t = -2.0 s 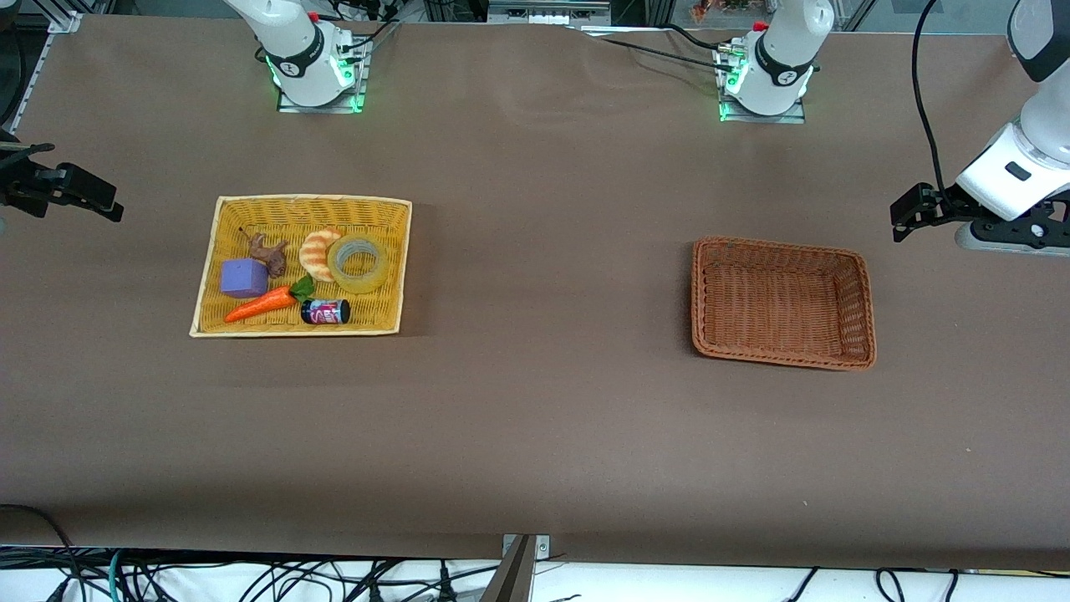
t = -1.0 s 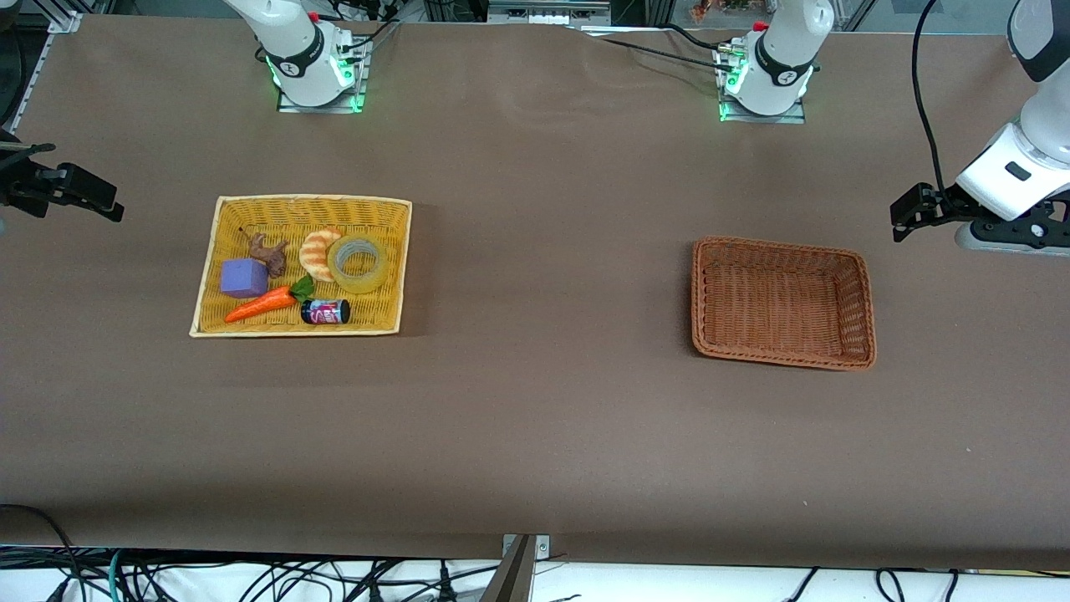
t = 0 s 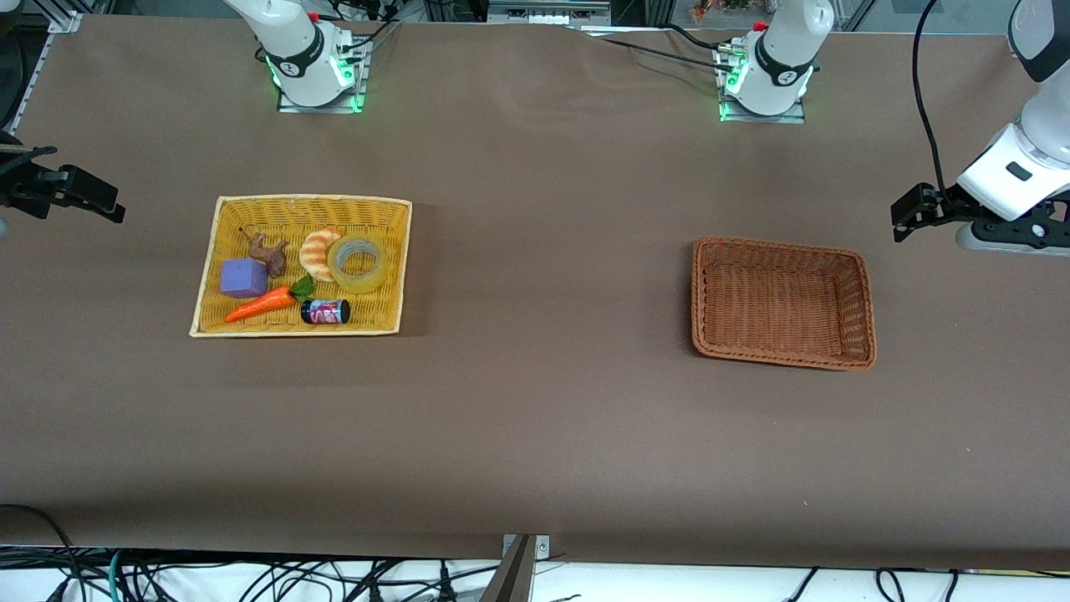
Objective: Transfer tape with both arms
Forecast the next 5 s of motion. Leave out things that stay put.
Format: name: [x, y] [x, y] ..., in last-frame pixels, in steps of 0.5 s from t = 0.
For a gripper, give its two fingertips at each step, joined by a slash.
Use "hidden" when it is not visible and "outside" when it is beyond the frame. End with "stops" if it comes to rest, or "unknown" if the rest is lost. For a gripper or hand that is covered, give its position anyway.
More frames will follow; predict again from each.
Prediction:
robot's right gripper: [49, 212]/[119, 216] [49, 212]/[118, 216] [63, 229]/[131, 232] [136, 262]/[196, 260] [245, 274]/[295, 275] [301, 264]/[346, 267] [309, 261]/[353, 263] [315, 264]/[358, 266] [317, 264]/[359, 265] [332, 266]/[349, 266] [329, 266]/[340, 266]

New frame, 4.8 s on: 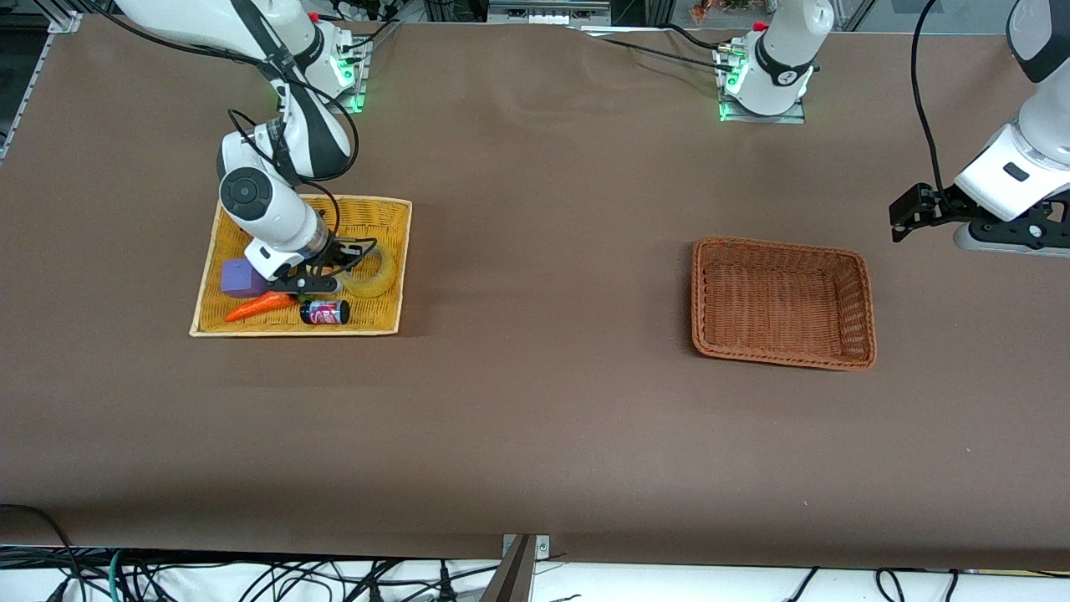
yellow tape roll: [368, 269] [369, 268] [495, 264] [562, 264] stops
robot's left gripper: [897, 236]/[966, 241] [898, 236]/[967, 241] [899, 236]/[967, 241] [899, 236]/[967, 241] [899, 236]/[968, 241] [899, 236]/[968, 241] [899, 236]/[968, 241] [867, 235]/[935, 244] [743, 241]/[800, 260] [618, 263]/[662, 287] [579, 267]/[616, 292]
robot's right gripper: [337, 267]/[347, 268] [332, 263]/[343, 263] [460, 257]/[472, 259] [532, 257]/[543, 259] [540, 259]/[549, 262] [536, 262]/[553, 266] [497, 269]/[546, 275] [339, 314]/[397, 313] [162, 298]/[226, 303] [53, 224]/[123, 237] [57, 200]/[126, 212]

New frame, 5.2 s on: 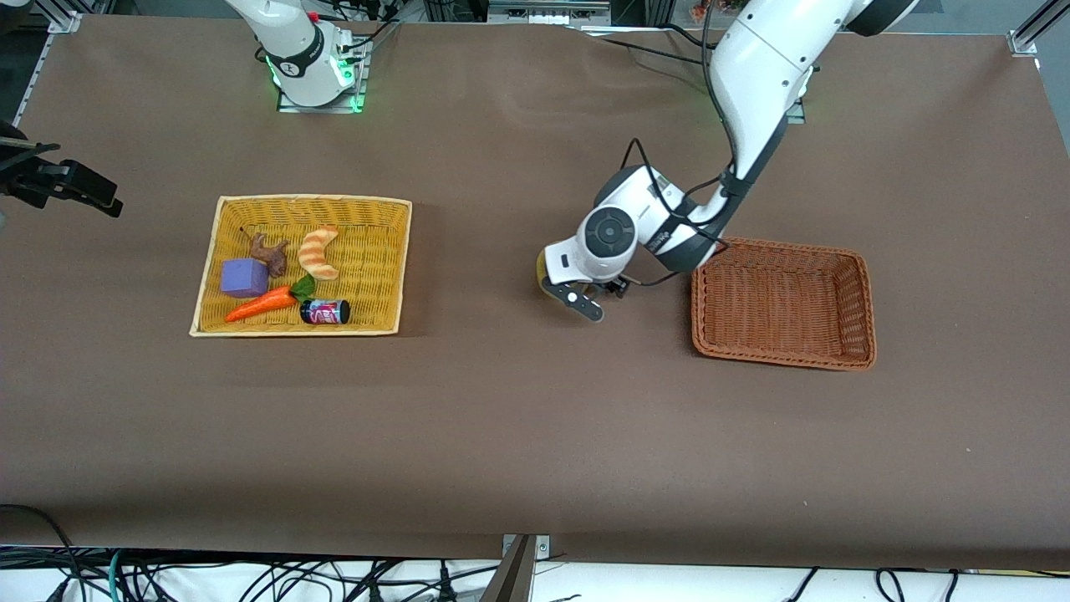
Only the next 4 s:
yellow tape roll: [565, 269] hidden [605, 269] [649, 278] [704, 290] [757, 301] stops
robot's left gripper: [571, 262]/[607, 285] [580, 273]/[603, 288] [608, 276]/[617, 281] [742, 261]/[749, 271] [766, 300]/[770, 310] [786, 279]/[796, 320] [813, 252]/[860, 292] [880, 277]/[947, 294] [883, 251]/[949, 256]
robot's right gripper: [48, 202]/[116, 211] [57, 211]/[124, 218] [63, 215]/[129, 222] stops

